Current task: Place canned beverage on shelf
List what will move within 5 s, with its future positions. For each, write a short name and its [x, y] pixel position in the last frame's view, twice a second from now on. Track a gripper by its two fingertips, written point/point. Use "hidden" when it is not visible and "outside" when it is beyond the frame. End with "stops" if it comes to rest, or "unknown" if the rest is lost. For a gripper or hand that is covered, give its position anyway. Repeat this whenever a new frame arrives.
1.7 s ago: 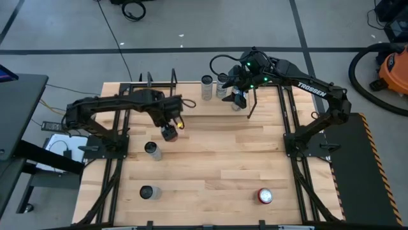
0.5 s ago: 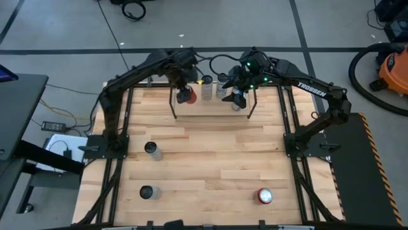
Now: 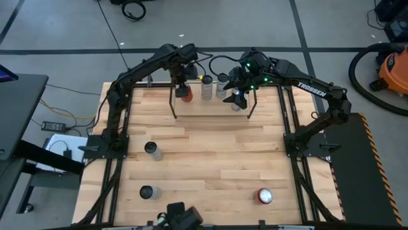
robot's left gripper: [183, 84]/[185, 93] [185, 84]/[186, 93] [185, 84]/[186, 93] [185, 84]/[186, 93] [185, 82]/[186, 92] [186, 81]/[187, 92] [186, 83]/[188, 93] [186, 82]/[188, 93] [188, 75]/[190, 86] [188, 82]/[191, 93] [191, 95]/[193, 107]

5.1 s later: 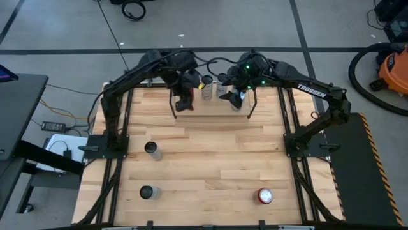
robot's left gripper: [191, 98]/[193, 110] [183, 96]/[184, 110] [165, 95]/[166, 110] [158, 104]/[159, 119] [163, 106]/[164, 121] [168, 107]/[169, 121] [172, 103]/[172, 118] [171, 104]/[172, 119] [171, 103]/[172, 119] [171, 105]/[171, 119] [172, 101]/[173, 115]
robot's right gripper: [219, 98]/[222, 86] [218, 96]/[221, 84] [218, 95]/[221, 84] [213, 90]/[216, 78] [200, 94]/[204, 82] [201, 89]/[208, 79] [199, 98]/[207, 89] [200, 99]/[207, 91] [200, 97]/[208, 89] [197, 108]/[202, 98] [204, 136]/[203, 124]

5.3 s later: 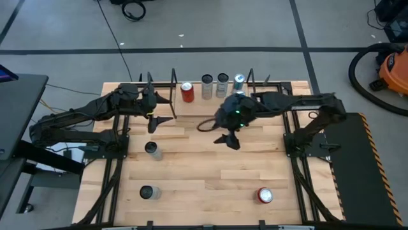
red soda can: [264, 195] [264, 195] [264, 195] [264, 195] [264, 195] [264, 195] [264, 195] [264, 195] [264, 195] [260, 200] [251, 188]
robot's right gripper: [214, 143]/[212, 129] [237, 155]/[234, 141] [243, 176]/[236, 161] [254, 194]/[248, 178] [266, 197]/[263, 180] [271, 200]/[267, 184] [271, 205]/[266, 190] [272, 210]/[265, 194] [269, 203]/[264, 187] [267, 209]/[261, 193] [253, 200]/[251, 184]

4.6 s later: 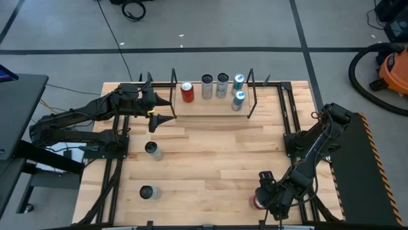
red soda can: [259, 201] [248, 185] [238, 169] [233, 165] [233, 168] stops
robot's right gripper: [265, 209]/[260, 193] [249, 196]/[248, 180] [235, 174]/[240, 161] [231, 170]/[235, 157] [226, 167]/[229, 153] [220, 168]/[220, 154] [234, 172]/[230, 159] [237, 173]/[232, 160] [239, 170]/[235, 156] [239, 163]/[239, 149] [240, 166]/[240, 152]

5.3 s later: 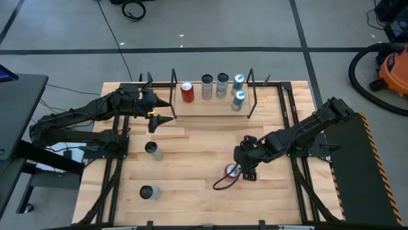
red soda can: [233, 171] [232, 171] [231, 171] [231, 172] [231, 172] [231, 172] [231, 172] [231, 172] [231, 172] [226, 165] [212, 140]
robot's right gripper: [239, 169]/[240, 155] [238, 173]/[238, 159] [237, 177]/[234, 163] [235, 178]/[232, 164] [235, 179]/[231, 165] [235, 180]/[231, 165] [234, 182]/[228, 165] [234, 181]/[229, 164] [232, 180]/[229, 164] [227, 175]/[226, 161] [211, 143]/[214, 131]

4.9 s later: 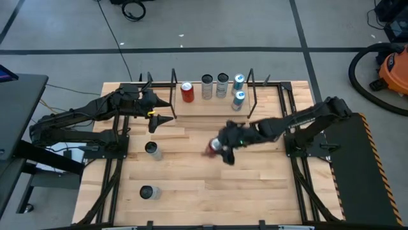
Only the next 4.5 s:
red soda can: [214, 147] [207, 112] [199, 106] [192, 100] [189, 99] [189, 100] stops
robot's right gripper: [214, 152]/[216, 139] [206, 115]/[212, 104] [196, 102]/[204, 91] [185, 99]/[193, 89] [186, 101]/[195, 92] [187, 104]/[195, 95] [185, 107]/[193, 98] stops

